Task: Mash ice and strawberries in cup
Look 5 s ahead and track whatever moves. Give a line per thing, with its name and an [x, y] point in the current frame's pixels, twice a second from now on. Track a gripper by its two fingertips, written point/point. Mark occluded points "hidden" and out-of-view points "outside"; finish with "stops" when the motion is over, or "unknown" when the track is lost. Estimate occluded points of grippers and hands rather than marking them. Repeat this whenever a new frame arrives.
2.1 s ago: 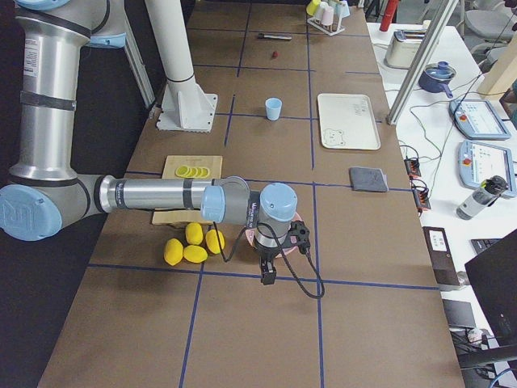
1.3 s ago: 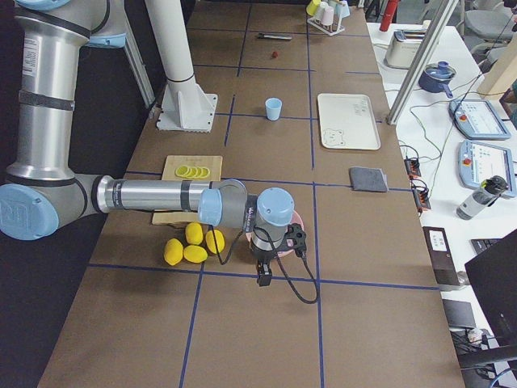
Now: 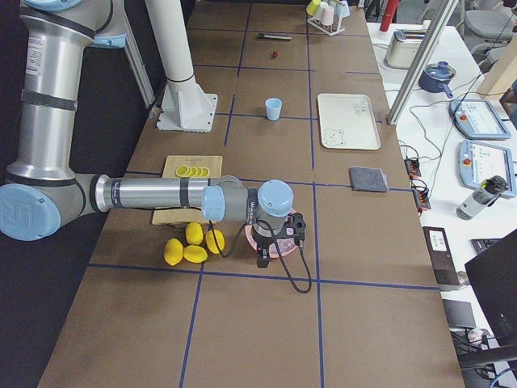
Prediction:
clear ice cube: hidden hidden [258, 233] [258, 233] [258, 233] [258, 233] [258, 231] [260, 220] [263, 198] [267, 164] [269, 137]
robot's right gripper: [260, 234]/[260, 261] [264, 220]/[258, 243] [266, 219]/[256, 238] [265, 219]/[255, 237] [266, 219]/[258, 236] [268, 221]/[260, 237] [267, 223]/[262, 234] [268, 220]/[264, 227] [272, 192]/[269, 198] [277, 144]/[274, 150] [275, 106]/[272, 111]

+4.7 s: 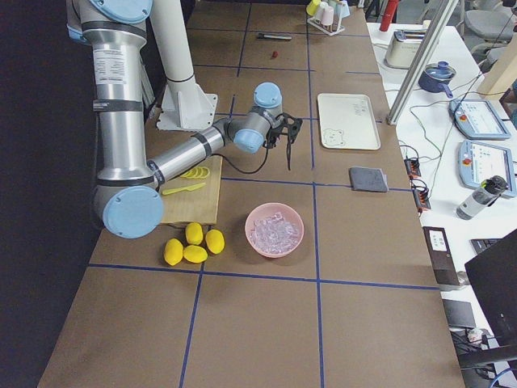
clear ice cube: [269, 147] [270, 128] [270, 109] [271, 99] hidden hidden hidden hidden hidden hidden hidden
robot's right gripper: [275, 123]/[272, 129] [276, 97]/[273, 102] [275, 94]/[271, 99] [274, 97]/[270, 102] [277, 92]/[268, 103] [285, 93]/[273, 108] [292, 127]/[280, 145] [284, 176]/[280, 199] [273, 212]/[280, 235] [267, 224]/[275, 246] [265, 223]/[273, 242]

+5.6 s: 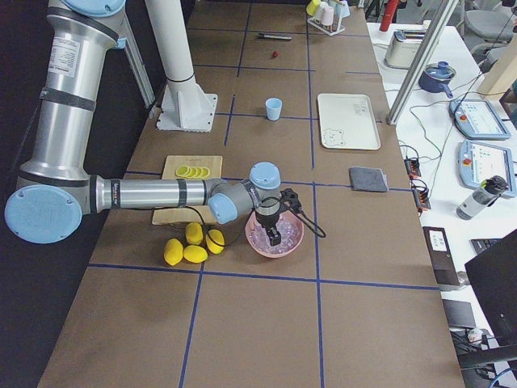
clear ice cube: [276, 242] [276, 242] [276, 242] [277, 237] [279, 226] [278, 184] [278, 142] [272, 117] [267, 99] [267, 100] hidden
robot's right gripper: [265, 227]/[273, 244] [268, 230]/[276, 245] [269, 233]/[276, 245] [272, 236]/[274, 241] [274, 223]/[276, 229] [273, 185]/[275, 191] [279, 136]/[279, 141] [276, 104]/[274, 109] [274, 95]/[272, 99] [273, 95]/[271, 101] [276, 92]/[270, 104]

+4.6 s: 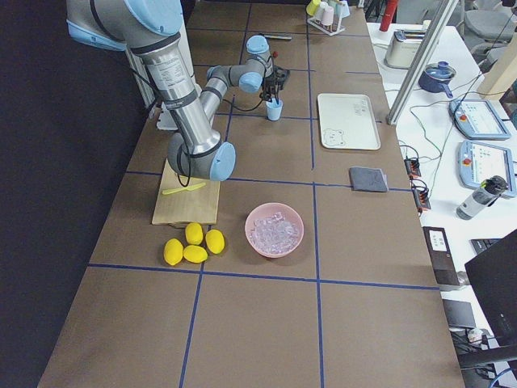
clear ice cube: [288, 237] [288, 237] [288, 237] [288, 237] [288, 237] [288, 237] [288, 237] [288, 237] [288, 237] [288, 237] [286, 221]
robot's right gripper: [274, 96]/[271, 102] [277, 94]/[272, 105] [272, 111]/[270, 125] [267, 147]/[271, 163] [268, 188]/[276, 207] [271, 204]/[280, 225] [274, 213]/[283, 234] [278, 217]/[286, 236] [277, 219]/[285, 238] [275, 221]/[283, 239] [277, 225]/[281, 233]

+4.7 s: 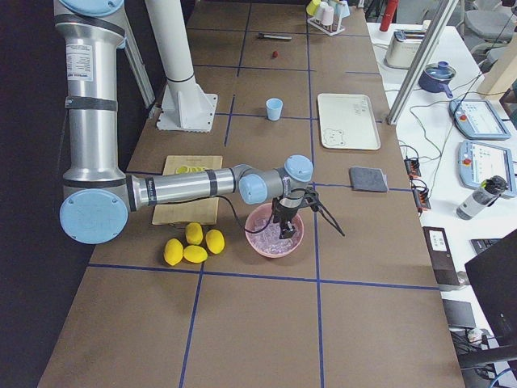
clear ice cube: [288, 237] [285, 206] [282, 175] [280, 144] [275, 117] [271, 98] hidden hidden hidden hidden hidden
robot's left gripper: outside outside outside outside outside outside outside outside [272, 3]/[269, 8] [273, 23]/[270, 29] [274, 40]/[273, 48]
robot's right gripper: [276, 222]/[282, 238] [279, 222]/[281, 227] [281, 184]/[282, 189] [278, 130]/[278, 134] [272, 101]/[271, 104] [273, 96]/[271, 100] [273, 95]/[270, 102] [276, 89]/[270, 104] [274, 104]/[269, 120] [271, 130]/[268, 148] [266, 158]/[265, 178]

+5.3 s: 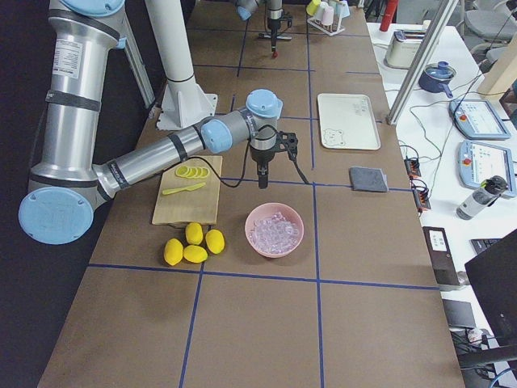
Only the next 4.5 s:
red strawberry: [275, 54] [275, 54] [275, 55] [275, 55] [275, 54] [276, 56] [276, 66] [275, 75] [274, 84] [273, 92]
robot's left gripper: [273, 48]/[272, 56] [272, 52]/[271, 60] [274, 52]/[273, 61] [275, 52]/[274, 60] [275, 55]/[275, 59] [277, 58]/[276, 60] [276, 71]/[277, 73] [272, 88]/[272, 90] [272, 94]/[273, 96] [273, 99]/[273, 100]
robot's right gripper: [261, 169]/[263, 190] [261, 171]/[262, 193] [262, 171]/[263, 193] [262, 171]/[264, 192] [263, 171]/[264, 192] [263, 171]/[264, 192] [263, 173]/[264, 194] [263, 177]/[265, 198] stops

